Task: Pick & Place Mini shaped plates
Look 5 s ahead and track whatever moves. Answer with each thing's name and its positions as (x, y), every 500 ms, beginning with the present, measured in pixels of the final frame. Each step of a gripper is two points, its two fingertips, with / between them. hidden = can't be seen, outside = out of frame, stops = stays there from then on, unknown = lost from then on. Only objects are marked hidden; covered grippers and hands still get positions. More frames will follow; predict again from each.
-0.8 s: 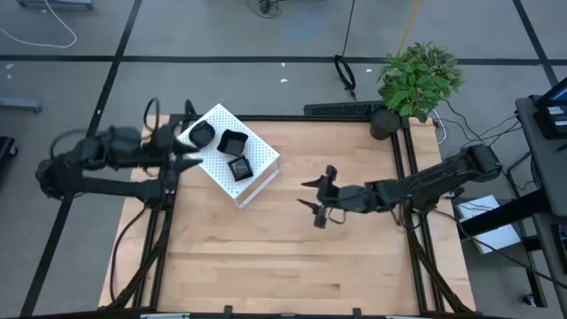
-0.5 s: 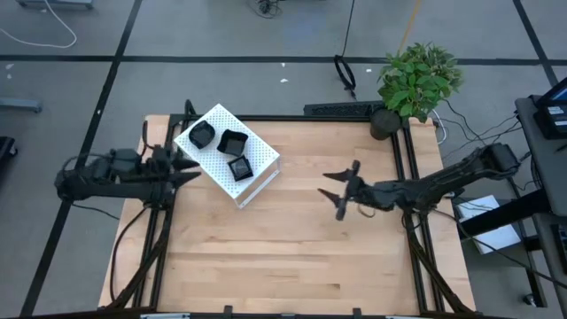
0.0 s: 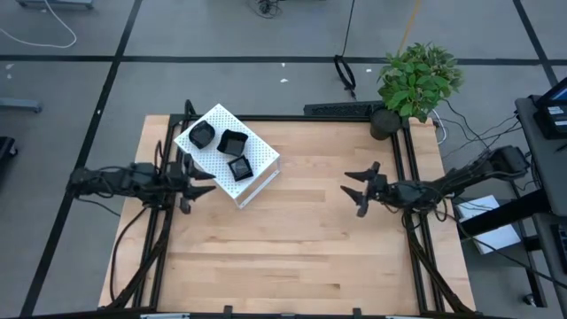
robot's right gripper: (339, 186)/(343, 174) (348, 199)/(349, 187) (351, 202)/(351, 201) stops

